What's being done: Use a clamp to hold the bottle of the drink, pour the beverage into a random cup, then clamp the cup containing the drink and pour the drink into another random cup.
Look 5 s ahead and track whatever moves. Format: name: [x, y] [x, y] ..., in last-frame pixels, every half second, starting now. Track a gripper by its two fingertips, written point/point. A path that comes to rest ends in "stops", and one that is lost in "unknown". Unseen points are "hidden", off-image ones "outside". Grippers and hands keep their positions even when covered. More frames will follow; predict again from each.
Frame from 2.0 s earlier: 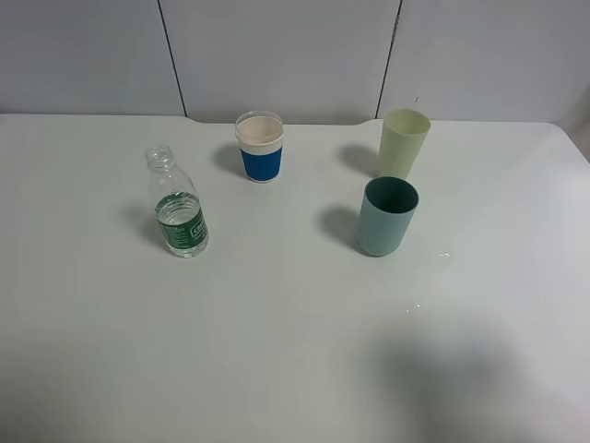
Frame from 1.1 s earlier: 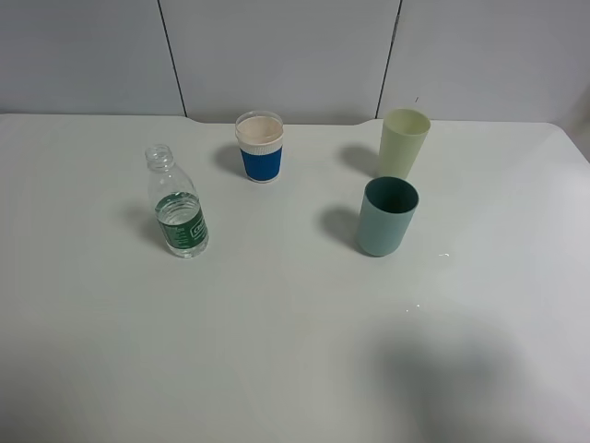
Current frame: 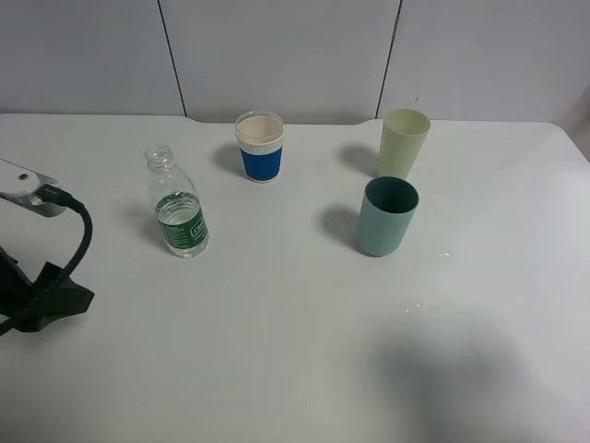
clear bottle with green label: [177, 204] [177, 204] [177, 204] [177, 204] [177, 204] [177, 204] [181, 206] [183, 208] [141, 179] [104, 148] [122, 136]
left gripper: [92, 295]/[15, 261] [152, 300]/[82, 271] [175, 263]/[107, 233] [192, 259]/[126, 228] [208, 249]/[143, 220] [224, 222]/[157, 197] [220, 212]/[169, 194] [215, 211]/[172, 197] [177, 175]/[128, 165] [142, 146]/[88, 136] [158, 137]/[106, 118]

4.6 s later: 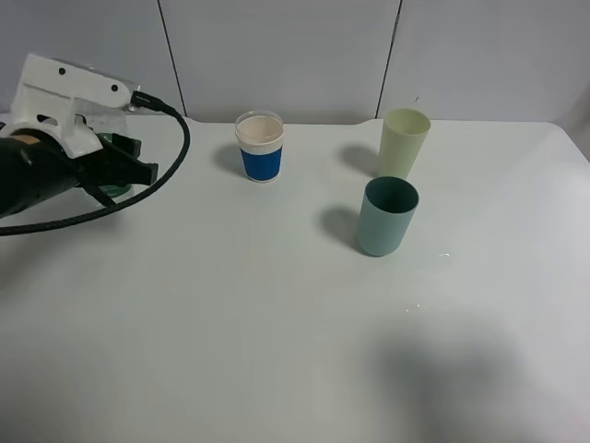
clear bottle with green label: [103, 143] [124, 135] [145, 127] [198, 128] [268, 141] [302, 149] [312, 147] [316, 139] [321, 128] [327, 118] [330, 113]
left gripper: [140, 143]/[87, 131] [161, 137]/[108, 116] [182, 130]/[130, 102] [233, 136]/[185, 100] [292, 158]/[255, 114] [316, 171]/[293, 120] [320, 170]/[309, 116] [319, 162]/[321, 107] [321, 152]/[333, 98] [324, 143]/[344, 91] [327, 139]/[350, 88]

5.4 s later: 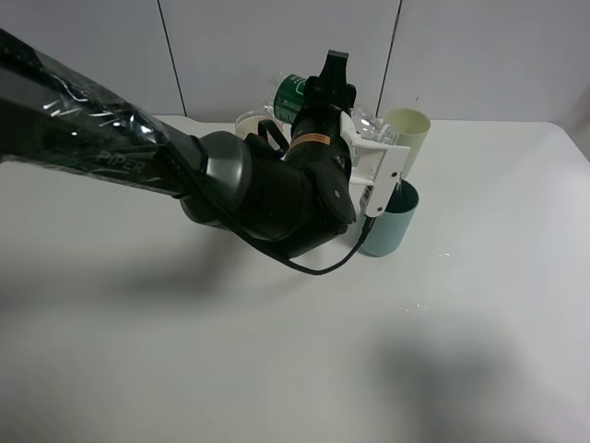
clear bottle with green label: [331, 112] [327, 104] [325, 97] [323, 92] [320, 91] [320, 90] [320, 86] [321, 81] [327, 76] [335, 72] [341, 67]
left gripper: [327, 138]/[351, 88] [325, 131]/[350, 82] [325, 124]/[350, 76] [323, 120]/[349, 72] [322, 119]/[346, 70] [321, 118]/[348, 71] [321, 114]/[351, 68] [321, 109]/[352, 64] [325, 105]/[359, 62] [332, 101]/[368, 61] [338, 98]/[378, 62]

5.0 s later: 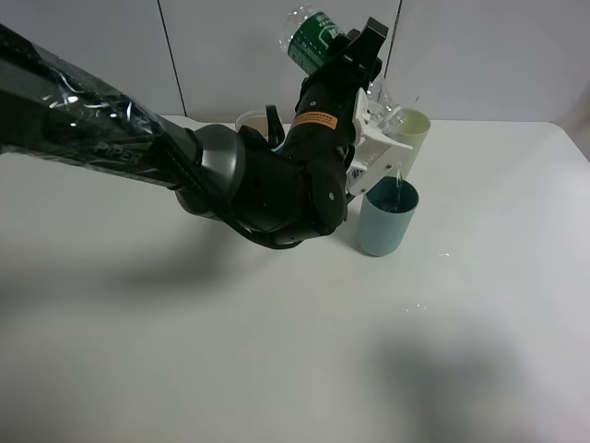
clear bottle with green label: [341, 67] [344, 62] [333, 59] [281, 79] [221, 104] [174, 132] [142, 137] [144, 184] [159, 203] [161, 206] [163, 208]
left gripper: [338, 98]/[378, 62] [343, 95]/[384, 62] [334, 88]/[366, 45] [296, 95]/[295, 63] [252, 106]/[214, 88] [218, 136]/[157, 118] [184, 145]/[129, 123] [181, 193]/[139, 170] [191, 211]/[153, 186] [192, 214]/[155, 188] [194, 216]/[157, 191]

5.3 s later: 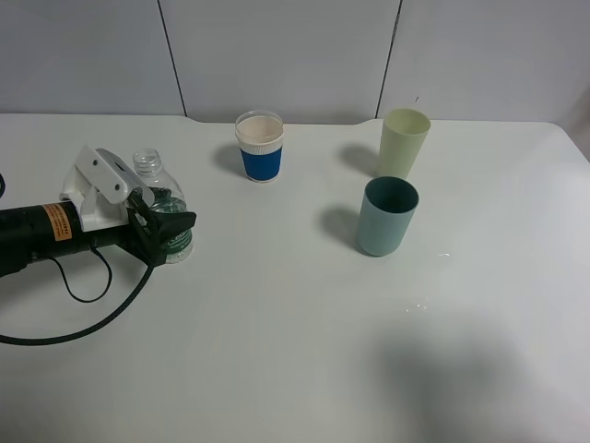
left gripper: [195, 217]/[159, 192] [208, 220]/[160, 180] [195, 236]/[144, 192] [144, 197]/[73, 162] outside outside outside outside outside outside outside

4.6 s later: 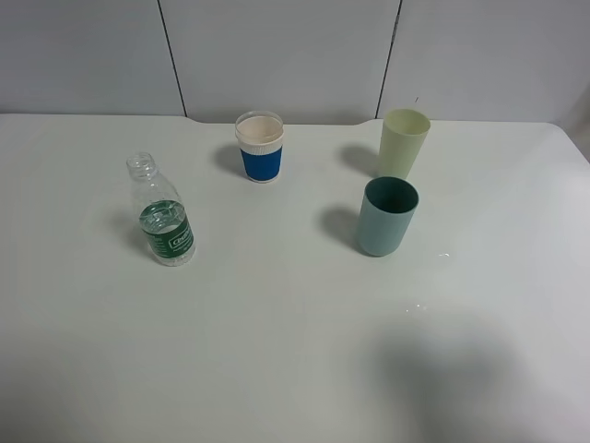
right gripper: outside outside outside outside outside [558, 167]/[558, 158] [455, 179]/[456, 170] [418, 204]/[419, 196] [401, 233]/[404, 225] [386, 256]/[389, 249] [376, 258]/[381, 251]

